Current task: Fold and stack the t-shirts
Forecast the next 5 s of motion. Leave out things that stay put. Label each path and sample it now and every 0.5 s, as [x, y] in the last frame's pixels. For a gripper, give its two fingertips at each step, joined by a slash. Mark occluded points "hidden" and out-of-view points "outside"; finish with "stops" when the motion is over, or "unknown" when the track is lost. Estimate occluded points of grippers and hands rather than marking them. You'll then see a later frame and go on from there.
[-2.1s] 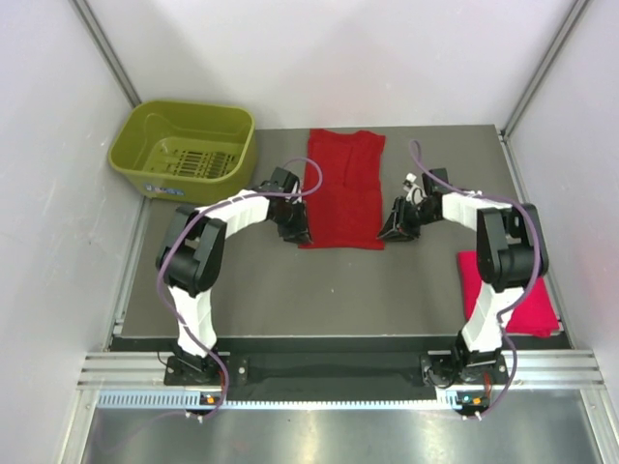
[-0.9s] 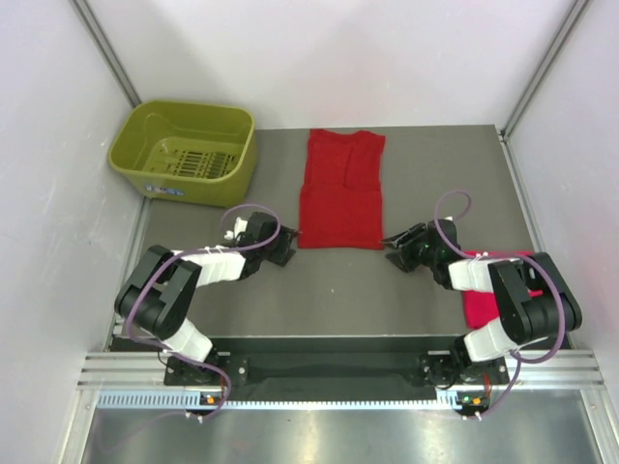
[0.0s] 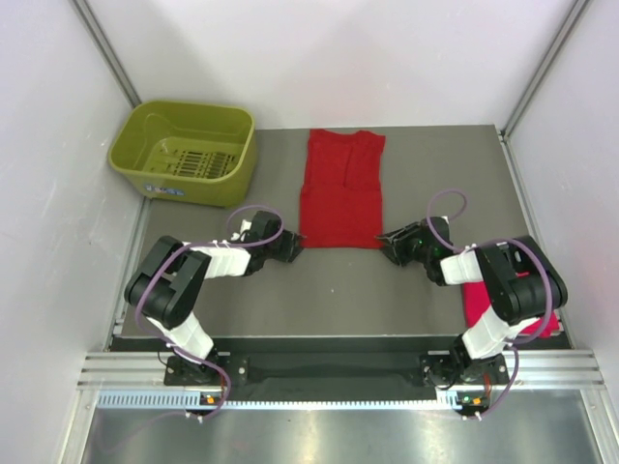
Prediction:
dark red t-shirt: [342, 190] [342, 190] [349, 221] [344, 236] [344, 227] [344, 214] [344, 209] [343, 208] [343, 207] stops
robot's left gripper: [301, 248]/[304, 238] [303, 244]/[303, 244] [304, 273]/[304, 273] [301, 295]/[301, 295] [311, 246]/[311, 246] [301, 195]/[301, 195] [311, 179]/[311, 179] [310, 176]/[310, 176] [310, 174]/[310, 174] [308, 174]/[309, 173] [300, 163]/[303, 160]
robot's right gripper: [378, 237]/[380, 246] [378, 243]/[378, 243] [389, 274]/[389, 274] [391, 291]/[391, 291] [390, 259]/[390, 259] [380, 202]/[380, 202] [379, 183]/[379, 183] [379, 185]/[379, 186] [378, 185]/[378, 185] [380, 174]/[382, 178] [395, 175]/[402, 183]

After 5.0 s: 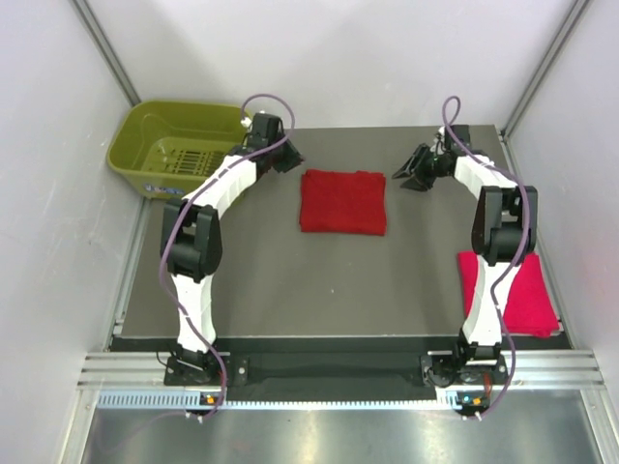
robot's left gripper: [301, 162]/[304, 160] [328, 181]/[330, 181] [314, 171]/[315, 170] [311, 164]/[312, 163] [322, 203]/[323, 203] [313, 215]/[314, 215] [312, 233]/[313, 233] [301, 228]/[302, 228] [309, 217]/[310, 216] [302, 216]/[303, 216] [304, 212]/[309, 210]
robot's right gripper: [392, 178]/[399, 185] [359, 179]/[360, 181] [370, 164]/[371, 167] [394, 158]/[395, 161] [340, 198]/[341, 200] [370, 215]/[371, 217] [354, 216]/[356, 218] [383, 221]/[385, 223] [355, 200]/[357, 203] [371, 180]/[372, 183] [400, 175]/[405, 184]

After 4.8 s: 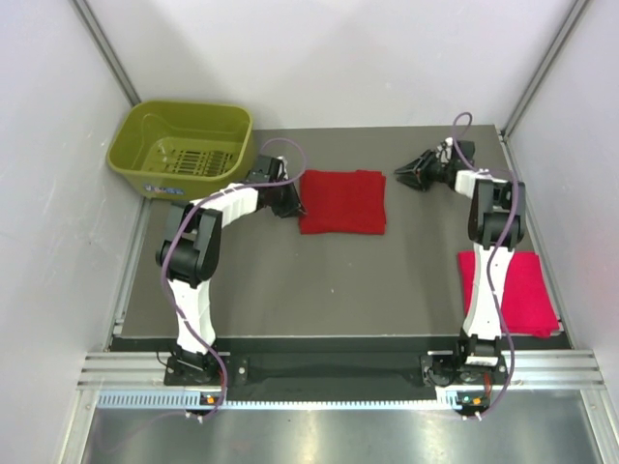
robot's left gripper: [303, 214]/[306, 213] [308, 223]/[316, 218] [309, 265]/[314, 258] [323, 268]/[328, 260] [326, 264]/[332, 254] [339, 250]/[346, 239] [358, 239]/[365, 228] [369, 242]/[375, 231] [370, 234]/[370, 234] stops
robot's right gripper: [394, 173]/[396, 179] [390, 210]/[400, 221] [381, 232]/[390, 240] [380, 232]/[386, 238] [377, 232]/[382, 240] [379, 230]/[380, 232] [380, 232]/[380, 232] [379, 235]/[379, 235] [377, 235]/[382, 242] [378, 222]/[389, 236] [376, 208]/[383, 220]

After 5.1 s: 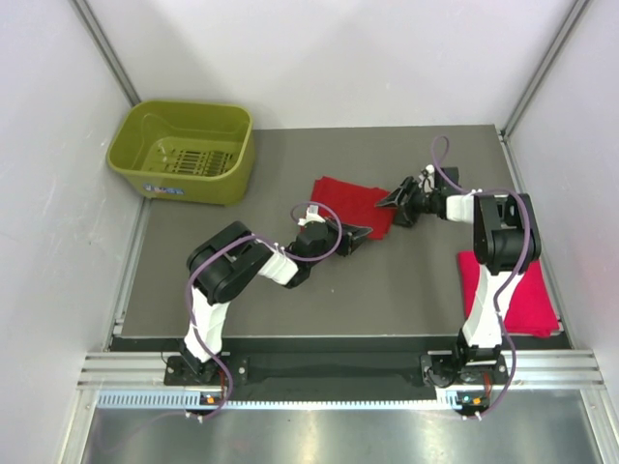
dark red t-shirt: [351, 209] [355, 214] [408, 220] [439, 235] [466, 236] [493, 233] [502, 235] [503, 242] [501, 252] [499, 264] [500, 277]
robot's left gripper: [371, 230]/[371, 230] [370, 242]/[371, 238] [358, 275]/[364, 272] [329, 281]/[336, 282] [318, 292]/[324, 294] [316, 292]/[323, 293] [318, 296]/[325, 296] [319, 297]/[325, 298] [319, 297]/[325, 297] [319, 297]/[325, 297] [317, 292]/[323, 292]
robot's right gripper: [376, 206]/[384, 218] [386, 211]/[386, 212] [440, 201]/[440, 202] [482, 219]/[482, 219] [515, 202]/[516, 202] [527, 204]/[528, 205] [541, 208]/[541, 209] [539, 222]/[539, 223] [548, 241]/[548, 241] [548, 267]/[548, 267] [544, 291]/[545, 292]

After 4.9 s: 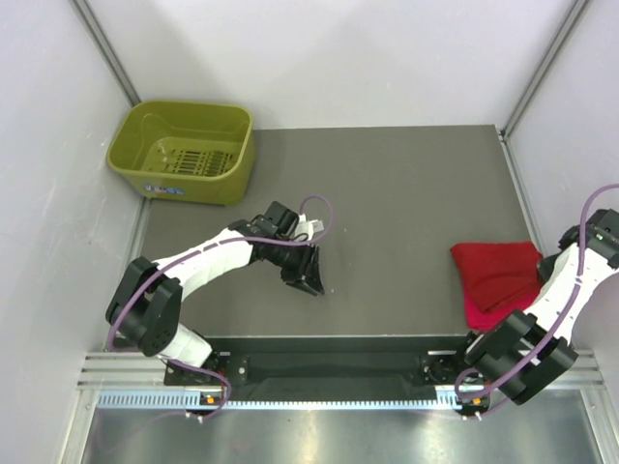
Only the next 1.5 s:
dark red t-shirt: [499, 275] [503, 289] stops
robot's left gripper: [318, 293]/[324, 293] [315, 290]/[321, 289] [313, 285]/[319, 285] [299, 292]/[305, 290]
robot's right gripper: [544, 288]/[544, 288] [545, 301]/[559, 323] [452, 221]/[483, 239] [373, 284]/[394, 297]

